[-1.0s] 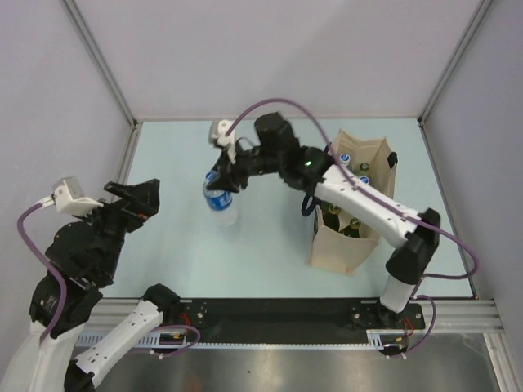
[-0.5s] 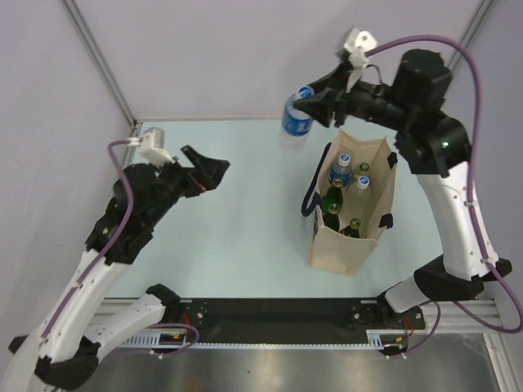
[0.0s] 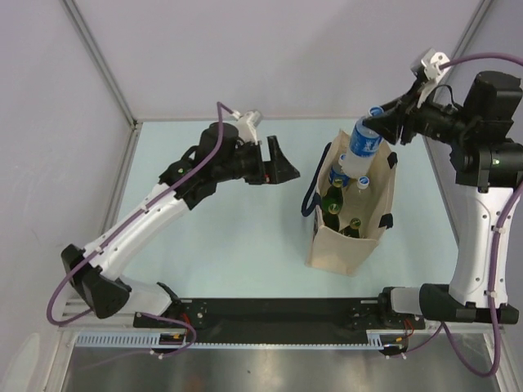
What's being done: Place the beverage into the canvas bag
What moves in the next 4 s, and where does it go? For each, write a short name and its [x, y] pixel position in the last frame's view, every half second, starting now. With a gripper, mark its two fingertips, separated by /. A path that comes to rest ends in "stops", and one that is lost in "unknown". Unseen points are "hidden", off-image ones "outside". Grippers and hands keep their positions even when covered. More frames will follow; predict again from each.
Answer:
clear water bottle with blue label: [362, 145] [355, 193] [351, 214] [347, 223] [345, 222] [345, 231] [347, 235] stops
green glass bottle: [349, 235] [349, 235] hidden hidden hidden [362, 218] stops
robot's left gripper: [277, 175]/[299, 174] [297, 196]/[318, 199] [301, 200]/[321, 204] [311, 212]/[328, 217] [321, 215]/[322, 215] [321, 209]/[321, 209] [321, 203]/[326, 204] [288, 180]/[307, 185] [226, 155]/[253, 154]
robot's right gripper: [364, 119]/[371, 111] [356, 172]/[360, 163] [346, 207]/[348, 196] [344, 209]/[346, 199] [338, 206]/[341, 199] [341, 226]/[344, 218] [346, 233]/[349, 222] [352, 208]/[361, 188] [400, 140]/[433, 136]

